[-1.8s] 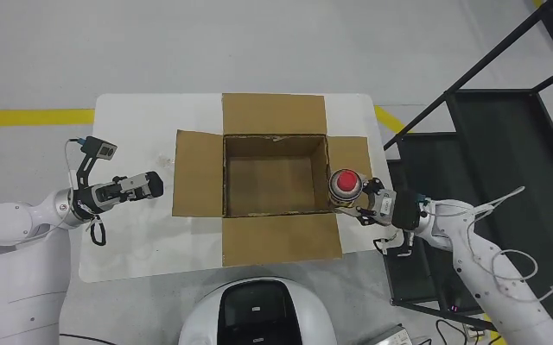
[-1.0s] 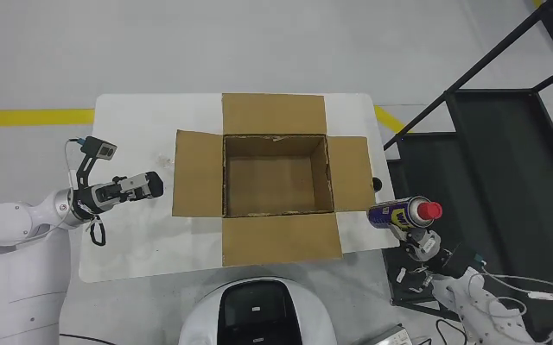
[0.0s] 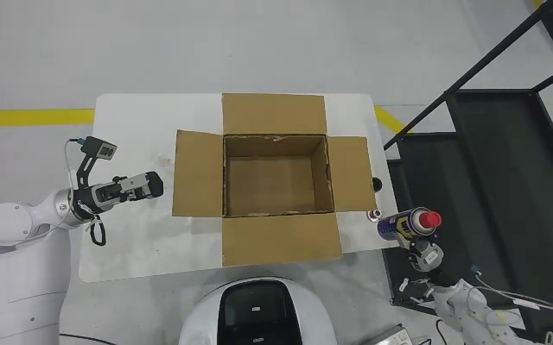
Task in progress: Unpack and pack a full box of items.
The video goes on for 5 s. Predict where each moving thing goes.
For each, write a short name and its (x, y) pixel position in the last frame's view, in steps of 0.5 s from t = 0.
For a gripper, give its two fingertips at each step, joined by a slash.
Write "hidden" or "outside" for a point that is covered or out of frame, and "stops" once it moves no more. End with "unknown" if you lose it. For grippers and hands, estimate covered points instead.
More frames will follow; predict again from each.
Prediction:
spray can with red cap: (408, 224) (395, 226) (381, 227) (374, 227) (371, 225) (369, 224) (369, 227) (369, 228) (369, 228) (369, 228) (374, 230)
robot's right gripper: (393, 231)/(409, 216) (370, 237)/(384, 222) (364, 236)/(379, 222) (363, 234)/(378, 222) (359, 230)/(373, 219) (356, 226)/(371, 217) (349, 242)/(383, 220) (356, 249)/(391, 224) (358, 249)/(393, 224) (354, 249)/(390, 223) (349, 240)/(383, 217)

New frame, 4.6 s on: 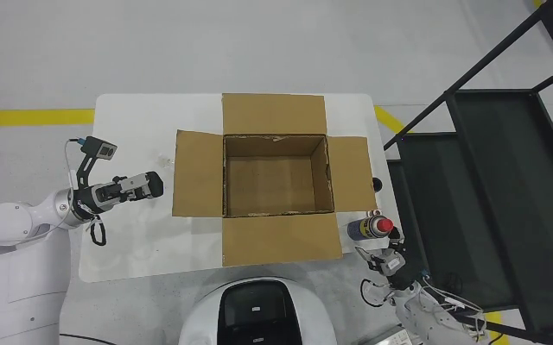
spray can with red cap: (369, 228) (375, 230) (380, 233) (386, 235) (383, 211) (364, 192) (348, 186) (327, 181) (300, 181) (292, 180) (287, 181)
robot's right gripper: (355, 249)/(390, 223) (348, 238)/(382, 216) (356, 227)/(377, 215) (370, 237)/(389, 224) (378, 214)/(406, 202) (323, 189)/(347, 172) (318, 187)/(342, 170) (310, 188)/(330, 166) (293, 192)/(302, 169) (290, 192)/(299, 168) (298, 187)/(307, 163)

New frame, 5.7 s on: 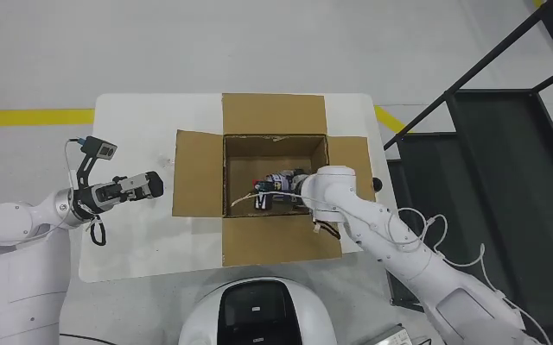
spray can with red cap: (280, 184) (276, 194) (276, 200) (277, 204) stops
robot's right gripper: (286, 201)/(287, 177) (280, 208)/(281, 186) (277, 212)/(277, 170) (282, 205)/(293, 151) (316, 202)/(344, 156) (318, 203)/(346, 156) (370, 200)/(400, 174) (365, 224)/(392, 199) (364, 222)/(392, 198) (364, 217)/(393, 200) (361, 221)/(386, 207)

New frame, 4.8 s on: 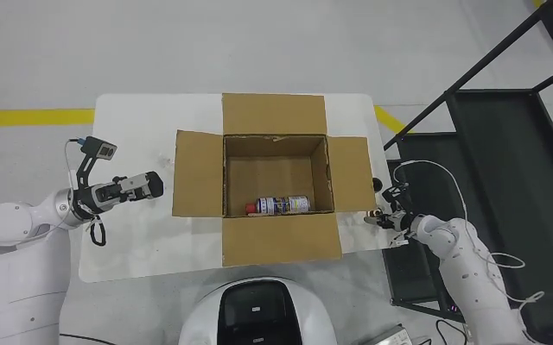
silver metal flange: (374, 215) (374, 215) (374, 215) (374, 215) (374, 215) (374, 215) (374, 213) (379, 206) (385, 193) (358, 177) (311, 177)
robot's right gripper: (363, 220)/(391, 205) (361, 218)/(383, 206) (368, 213)/(374, 209) (374, 207)/(381, 203) (371, 209)/(373, 208) (371, 208)/(373, 206) (369, 209)/(373, 206) (372, 204)/(376, 202) (387, 193)/(391, 191) (353, 177)/(357, 172) (306, 182)/(309, 176)

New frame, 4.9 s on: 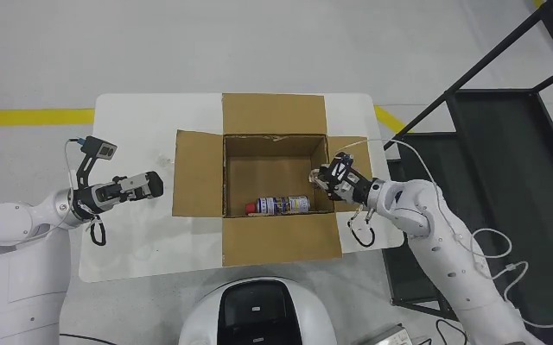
silver metal flange: (316, 177) (292, 178) (289, 177) (288, 183) stops
dark metal cylinder: hidden hidden hidden hidden (374, 185) (374, 185) (374, 185) (374, 185) (375, 183) (382, 176) (377, 161)
robot's right gripper: (313, 182)/(316, 176) (289, 181)/(291, 176) (285, 176)/(288, 171) (281, 199)/(297, 161) (330, 203)/(353, 155) (374, 190)/(405, 164) (364, 203)/(391, 179) (357, 198)/(385, 177) (359, 193)/(372, 183) (374, 180)/(383, 173) (367, 169)/(377, 157)

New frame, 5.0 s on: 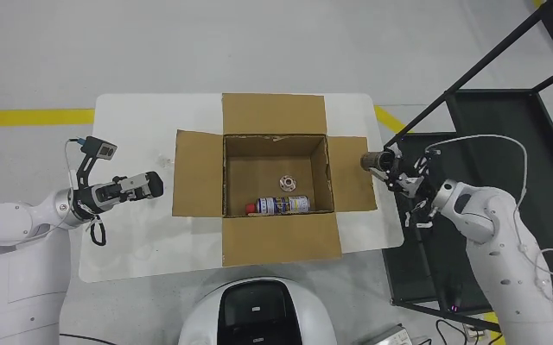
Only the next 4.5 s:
dark metal cylinder: (377, 161) (311, 172) (307, 170) (300, 169) (284, 171) (271, 174) (275, 179) (278, 183) stops
robot's left gripper: (166, 181)/(145, 178) (166, 181)/(145, 178) (166, 181)/(145, 178) (166, 181)/(145, 178) (166, 181)/(145, 178) (166, 181)/(145, 178) (166, 181)/(145, 178) (167, 181)/(146, 178) (172, 183)/(163, 175) (204, 168)/(193, 161)
robot's right gripper: (367, 169)/(377, 157) (304, 185)/(310, 169) (303, 184)/(309, 168) (290, 182)/(294, 165) (262, 185)/(262, 170) (261, 184)/(263, 170) (262, 190)/(263, 165) (268, 196)/(268, 146) (306, 218)/(309, 168) (306, 218)/(310, 169)

